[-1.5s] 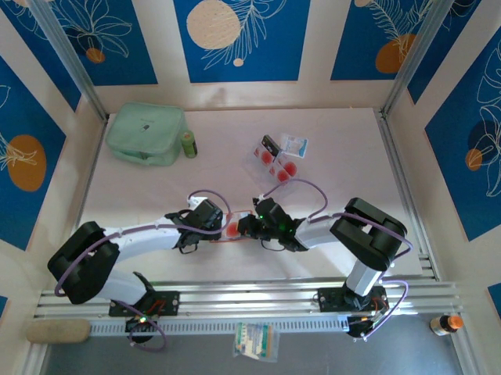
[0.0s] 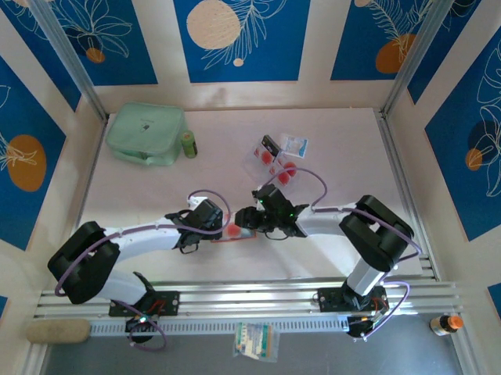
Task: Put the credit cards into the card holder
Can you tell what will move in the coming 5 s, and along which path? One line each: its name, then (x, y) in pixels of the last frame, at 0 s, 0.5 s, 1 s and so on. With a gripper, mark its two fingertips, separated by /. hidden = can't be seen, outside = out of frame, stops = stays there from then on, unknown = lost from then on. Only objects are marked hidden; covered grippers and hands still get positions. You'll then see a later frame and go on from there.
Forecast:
white card with red circles: (233, 227) (229, 227) (225, 228) (223, 228) (221, 227) (218, 227) (221, 227) stops
robot's left gripper: (189, 226)/(214, 226) (189, 226)/(214, 226) (187, 226)/(212, 226) (177, 223)/(202, 220) (175, 232)/(200, 229) (176, 231)/(201, 228) (175, 231)/(201, 228) (177, 230)/(202, 228) (181, 229)/(206, 227) (184, 227)/(209, 226) (185, 227)/(209, 226)
robot's right gripper: (237, 220)/(247, 222) (240, 217)/(242, 217) (230, 220)/(230, 220) (231, 217)/(231, 217) (233, 226)/(233, 226) (227, 228)/(227, 228) (231, 228)/(231, 228) (242, 223)/(242, 223) (238, 226)/(238, 226) (238, 228)/(238, 228) (233, 227)/(233, 227)

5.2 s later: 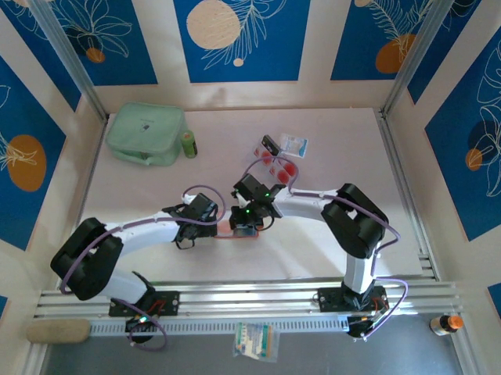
robot's left gripper: (185, 227)/(209, 226) (183, 221)/(211, 219) (185, 205)/(213, 203) (196, 196)/(223, 194) (202, 198)/(228, 195) (202, 204)/(227, 200) (207, 207)/(231, 204) (211, 214)/(235, 211) (212, 215)/(236, 212) stops
robot's right gripper: (234, 226)/(234, 226) (239, 213)/(242, 213) (255, 213)/(265, 213) (263, 217)/(274, 218) (258, 221)/(259, 221) (254, 223)/(254, 223) stops

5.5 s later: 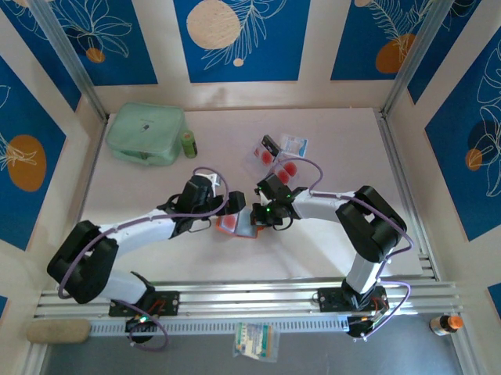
robot's left gripper: (221, 203)/(243, 200) (228, 201)/(247, 196) (228, 202)/(247, 197) (226, 202)/(245, 197) (207, 206)/(230, 199) (205, 209)/(229, 203) (208, 214)/(232, 209) (212, 214)/(236, 210) (218, 213)/(241, 209) (228, 206)/(248, 201) (236, 203)/(253, 197)
robot's right gripper: (254, 222)/(254, 222) (255, 221)/(255, 221) (258, 208)/(267, 209) (261, 220)/(270, 220) (252, 215)/(252, 215) (255, 223)/(255, 223) stops

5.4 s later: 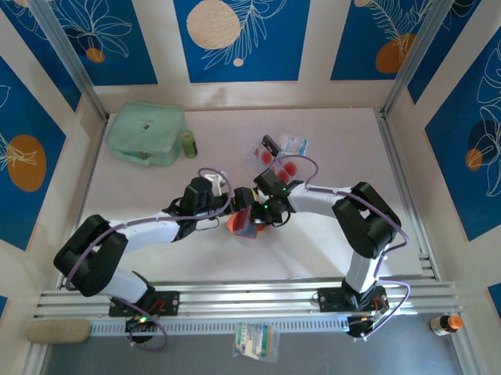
robot's left gripper: (239, 203)/(255, 196) (240, 203)/(256, 196) (241, 203)/(257, 196) (242, 204)/(258, 198) (248, 214)/(265, 208) (247, 217)/(267, 214) (249, 210)/(272, 213) (250, 218)/(273, 225) (254, 213)/(278, 220) (240, 176)/(264, 178) (207, 183)/(232, 181)
robot's right gripper: (255, 222)/(255, 222) (263, 208)/(263, 208) (264, 219)/(271, 220) (266, 219)/(266, 219) (267, 209)/(271, 210) (285, 206)/(289, 207) (289, 211)/(292, 212) (292, 210)/(295, 212) (291, 211)/(294, 213) (270, 214)/(273, 215) (243, 215)/(246, 216)

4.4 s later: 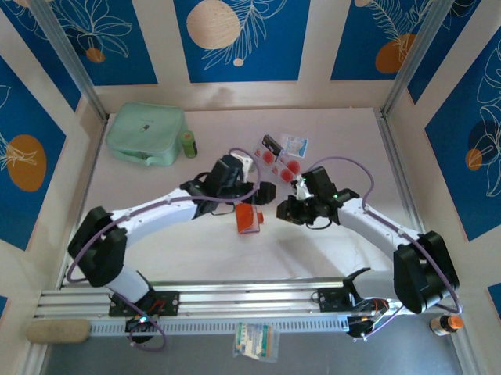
robot's left gripper: (249, 187)/(273, 191) (210, 181)/(235, 178) (202, 195)/(229, 197) (210, 205)/(236, 209) (220, 210)/(245, 216) stops
robot's right gripper: (278, 216)/(281, 217) (245, 214)/(248, 214) (250, 221)/(252, 221) (256, 227)/(257, 228) (256, 227)/(258, 227) (268, 212)/(270, 212) (266, 214)/(272, 216) (261, 213)/(266, 214) (264, 213)/(264, 213) (260, 212)/(260, 212) (256, 215)/(256, 215)

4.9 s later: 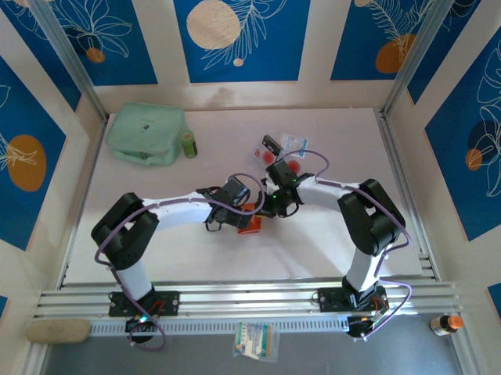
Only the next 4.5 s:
robot's left gripper: (219, 210)/(243, 219) (219, 210)/(243, 219) (218, 210)/(243, 219) (218, 205)/(244, 214) (195, 168)/(224, 170) (138, 169)/(169, 164) (136, 184)/(164, 183) (143, 178)/(171, 178) (148, 178)/(175, 179) (148, 176)/(175, 178)
robot's right gripper: (257, 214)/(257, 214) (256, 215)/(256, 215) (256, 216)/(256, 216) (256, 210)/(263, 213) (287, 175)/(302, 184) (337, 165)/(361, 179) (343, 175)/(368, 186) (324, 175)/(348, 178) (317, 175)/(341, 175) (316, 175)/(341, 174)

